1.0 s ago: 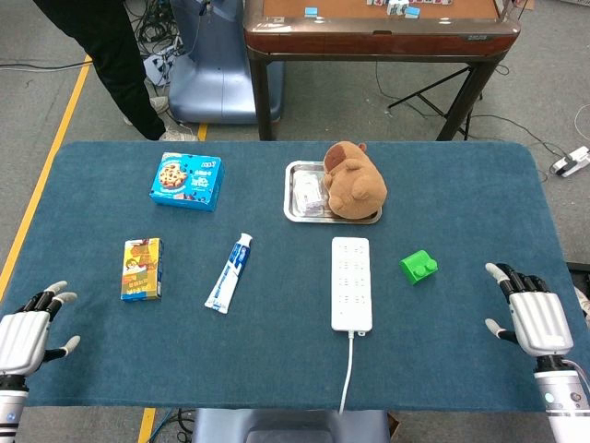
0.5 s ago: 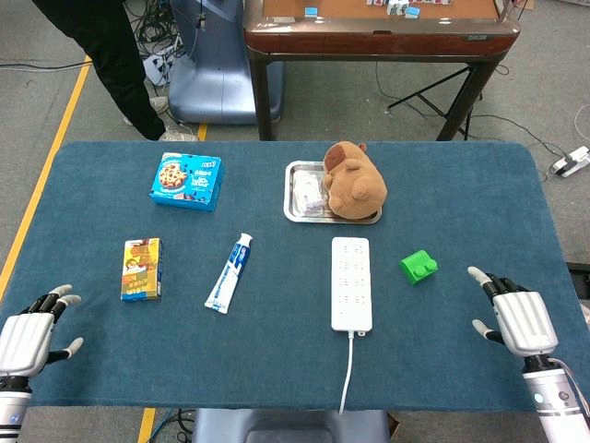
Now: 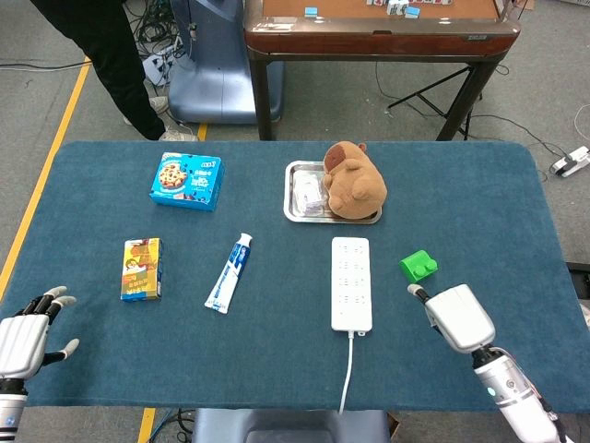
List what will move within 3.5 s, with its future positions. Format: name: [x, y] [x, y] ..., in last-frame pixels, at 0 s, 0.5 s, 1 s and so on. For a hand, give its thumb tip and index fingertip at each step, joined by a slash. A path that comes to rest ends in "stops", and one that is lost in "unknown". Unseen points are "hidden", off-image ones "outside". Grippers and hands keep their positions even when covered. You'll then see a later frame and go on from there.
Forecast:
left robot hand: [77, 341]/[75, 300] [74, 340]/[71, 298] [70, 340]/[66, 298] stops
right robot hand: [431, 316]/[409, 288] [383, 317]/[367, 299] [373, 321]/[357, 307] [368, 323]/[352, 312] [365, 322]/[350, 313] [363, 322]/[349, 312] [366, 320]/[349, 309] [394, 314]/[378, 296]
bystander's human hand: outside outside [112, 58]/[106, 65] [113, 58]/[106, 65] [111, 53]/[104, 60] [90, 32]/[85, 39] [72, 29]/[68, 36] [102, 43]/[99, 52]

